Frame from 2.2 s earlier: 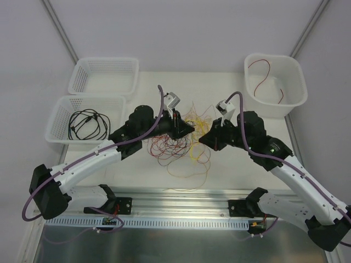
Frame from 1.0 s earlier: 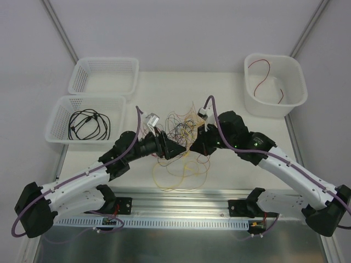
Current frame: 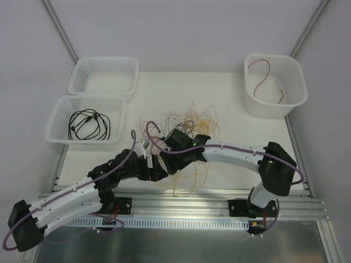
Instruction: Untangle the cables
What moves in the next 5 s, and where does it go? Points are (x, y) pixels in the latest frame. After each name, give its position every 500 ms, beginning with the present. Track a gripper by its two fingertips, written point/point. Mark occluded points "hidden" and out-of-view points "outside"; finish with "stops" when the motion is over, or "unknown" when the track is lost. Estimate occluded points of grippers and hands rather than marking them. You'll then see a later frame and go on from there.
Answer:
thick yellow cable: (179, 179) (180, 178) (180, 178) (180, 178) (180, 178) (180, 177) (187, 166) (180, 121) (155, 80) (128, 81) (109, 82)
robot's left gripper: (154, 172)/(167, 174) (166, 174)/(180, 179) (171, 174)/(182, 179) (172, 176)/(180, 180) (175, 177)/(179, 180) (178, 179)/(179, 180) (182, 174)/(183, 174) (180, 131)/(180, 131) (143, 55)/(144, 55) (112, 52)/(113, 52) (98, 73)/(105, 69)
robot's right gripper: (169, 172)/(178, 166) (189, 150)/(208, 144) (204, 150)/(224, 147) (205, 150)/(226, 147) (207, 150)/(227, 147) (208, 150)/(229, 147) (209, 149)/(230, 146) (234, 142)/(255, 144) (232, 147)/(253, 147) (227, 154)/(249, 152) (223, 156)/(244, 154)

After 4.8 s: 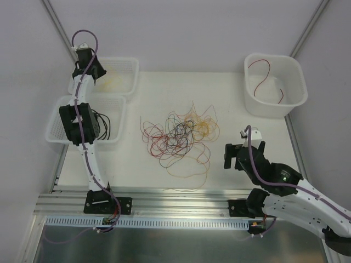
short thin red wire: (184, 122) (184, 122) (184, 122) (184, 122) (184, 122) (185, 119) (187, 117) (188, 117) (188, 117) (188, 117) (189, 114)
tangled thin orange wire: (198, 139) (198, 139) (198, 139) (198, 139) (198, 139) (200, 132) (206, 126) (209, 129) (209, 131) stops
robot's left gripper: (101, 73)/(104, 71) (102, 71)/(115, 63) (136, 109)/(153, 106) (146, 130)/(163, 134) (145, 133)/(161, 137) (145, 133)/(161, 138) (144, 133)/(161, 138) (145, 134)/(161, 138) (147, 137)/(163, 141) (147, 142)/(164, 145) (147, 144)/(164, 147)
robot's right gripper: (225, 155)/(247, 153) (219, 159)/(240, 156) (204, 163)/(223, 160) (197, 166)/(213, 163) (200, 163)/(204, 162) (215, 135)/(215, 135) (239, 104)/(239, 104) (247, 138)/(255, 141) (216, 129)/(230, 130) (211, 103)/(221, 104) (209, 103)/(209, 103)

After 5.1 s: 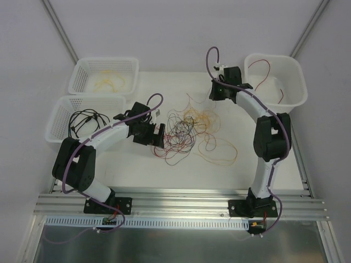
short thin red wire: (189, 113) (209, 88) (216, 106) (222, 125) (227, 138) (231, 141) (231, 141) (232, 115) (253, 109) (260, 92) (275, 74)
robot's left gripper: (148, 144)/(164, 147) (147, 143)/(163, 146) (147, 142)/(164, 146) (148, 142)/(164, 146) (148, 143)/(164, 146) (148, 143)/(164, 146) (148, 143)/(165, 146) (150, 142)/(166, 146) (151, 137)/(167, 142) stops
robot's right gripper: (210, 97)/(210, 97) (240, 52)/(240, 52) (286, 79)/(286, 79) (252, 155)/(257, 156) (237, 134)/(251, 134) (229, 125)/(240, 124) (226, 126)/(235, 126) (236, 111)/(236, 111) (275, 88)/(275, 88) (280, 74)/(280, 74) (313, 51)/(313, 51)

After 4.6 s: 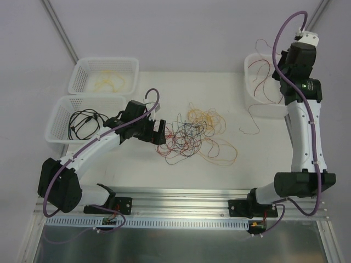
short thin red wire: (261, 88) (278, 70) (267, 91) (263, 90) stops
long tangled red wire: (182, 144) (182, 144) (182, 144) (182, 144) (182, 144) (184, 141) (189, 134) (194, 134) (199, 143) (204, 152) (203, 157)
tangled thin black wire: (184, 138) (184, 138) (184, 138) (184, 138) (184, 138) (186, 133) (189, 118) (191, 118) (189, 137) (187, 157) (185, 162)
robot's left gripper: (150, 136)/(166, 142) (150, 137)/(166, 142) (152, 141)/(168, 145) (152, 140)/(168, 145) (151, 138)/(167, 143) (150, 137)/(166, 142) (150, 137)/(166, 142) (150, 137)/(166, 142) (150, 136)/(166, 141) (153, 137)/(169, 142) (177, 147)/(194, 154)
robot's right gripper: (283, 70)/(284, 70) (317, 48)/(318, 48) (299, 65)/(302, 66) (278, 62)/(294, 68) (213, 101)/(229, 104) (193, 130)/(208, 131) (195, 132)/(195, 132) (217, 94)/(218, 94) (206, 145)/(209, 144) (204, 151)/(218, 147) (226, 152)/(241, 151)

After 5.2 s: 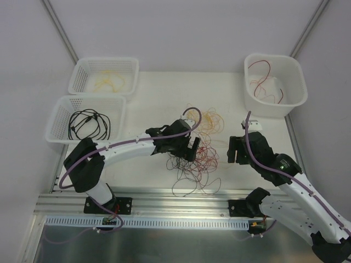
long tangled red wire: (202, 159) (199, 158) (198, 157) (206, 152) (238, 139) (269, 141) (244, 151) (224, 159) stops
tangled thin black wire: (185, 162) (182, 163) (179, 163) (174, 161) (161, 157) (150, 148) (145, 121) (134, 95) (93, 81) (82, 105) (94, 119)
robot's left gripper: (178, 151)/(195, 158) (180, 157)/(180, 158) (178, 154)/(178, 154) (174, 155)/(174, 155) (144, 142)/(144, 142) (143, 142)/(144, 142) (148, 133)/(148, 133) (128, 80)/(128, 80) (77, 59)/(78, 59) (75, 96)/(76, 95) (82, 117)/(86, 113)
robot's right gripper: (228, 153)/(244, 152) (214, 156)/(228, 155) (198, 154)/(209, 156) (206, 157)/(206, 157) (274, 128)/(274, 128) (268, 130)/(268, 130) (238, 151)/(238, 151) (230, 149)/(240, 150) (223, 150)/(242, 152) (222, 150)/(240, 153) (221, 151)/(239, 152)

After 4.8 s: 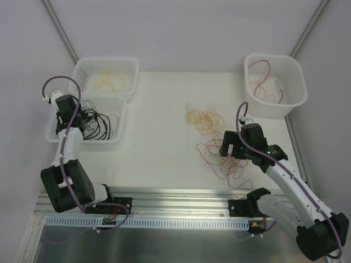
long tangled red wire: (224, 159) (224, 159) (224, 159) (220, 161) (212, 162) (194, 158) (189, 157) (204, 141) (237, 101) (258, 88) (265, 84)
robot's left gripper: (78, 115)/(80, 113) (84, 117)/(97, 105) (118, 109)/(135, 108) (137, 128)/(152, 132) (137, 129)/(153, 133) (139, 130)/(154, 134) stops
robot's right gripper: (220, 151)/(239, 153) (221, 151)/(240, 153) (222, 152)/(241, 154) (217, 157)/(235, 159) (191, 158)/(207, 156) (184, 144)/(202, 140) (181, 154)/(196, 151) (187, 131)/(187, 131) (236, 92)/(236, 92) (266, 78)/(266, 78) (289, 49)/(289, 49)

